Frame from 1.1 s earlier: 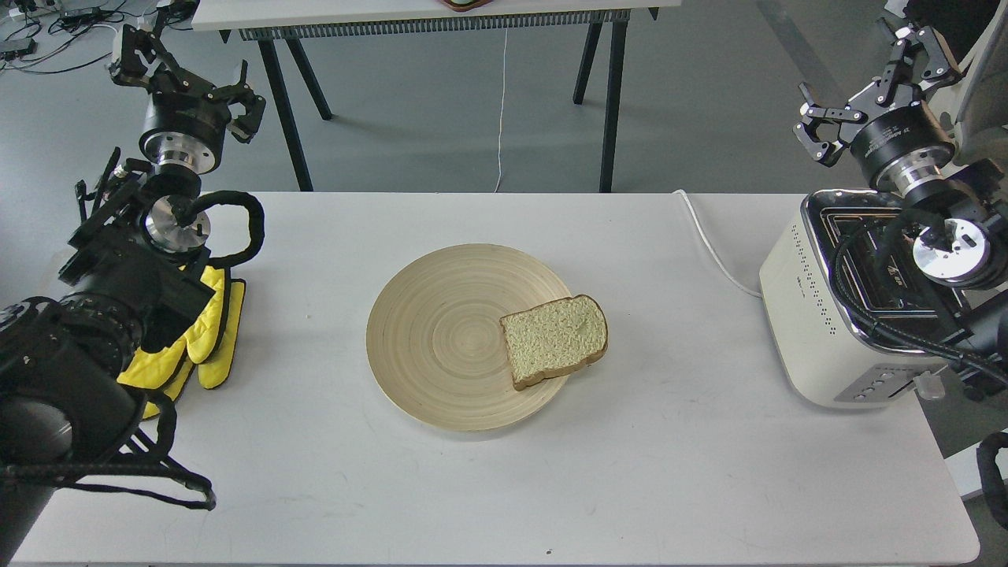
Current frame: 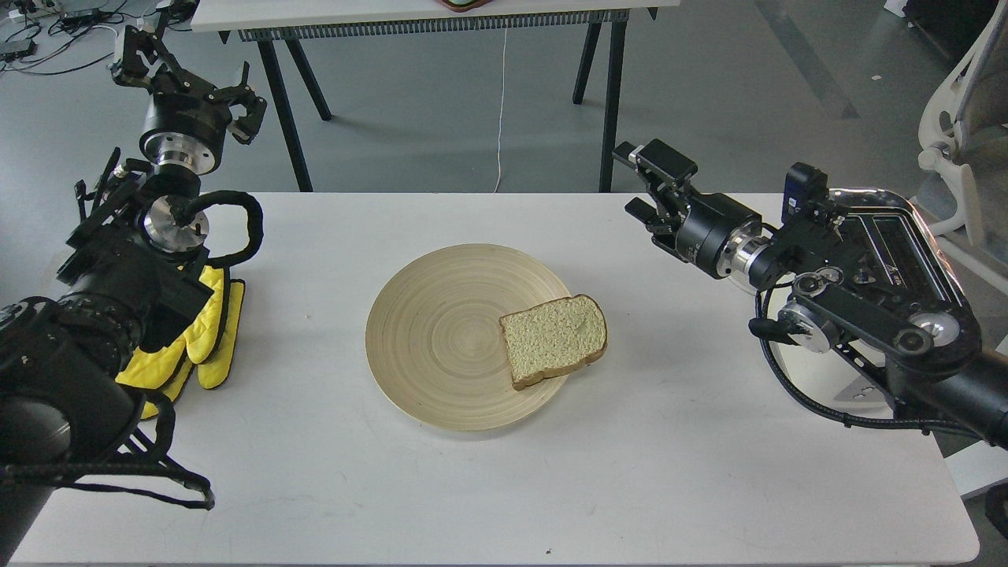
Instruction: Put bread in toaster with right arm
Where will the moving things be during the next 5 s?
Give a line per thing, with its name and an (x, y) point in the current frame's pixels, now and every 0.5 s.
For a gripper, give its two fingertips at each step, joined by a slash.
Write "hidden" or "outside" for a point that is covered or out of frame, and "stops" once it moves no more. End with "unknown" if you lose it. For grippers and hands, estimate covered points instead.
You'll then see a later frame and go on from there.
slice of bread: (554, 340) (554, 340) (554, 340) (549, 341) (565, 320) (728, 208) (884, 197) (911, 219) (916, 245) (887, 255) (876, 258)
robot's right gripper: (624, 151)/(635, 199) (596, 280)/(628, 294) (596, 303)/(611, 310) (590, 313)/(602, 318) (594, 292)/(596, 293) (809, 162)/(812, 163) outside (980, 185)/(984, 185) (959, 202)/(993, 206) (898, 94)/(945, 128) outside/(799, 2)

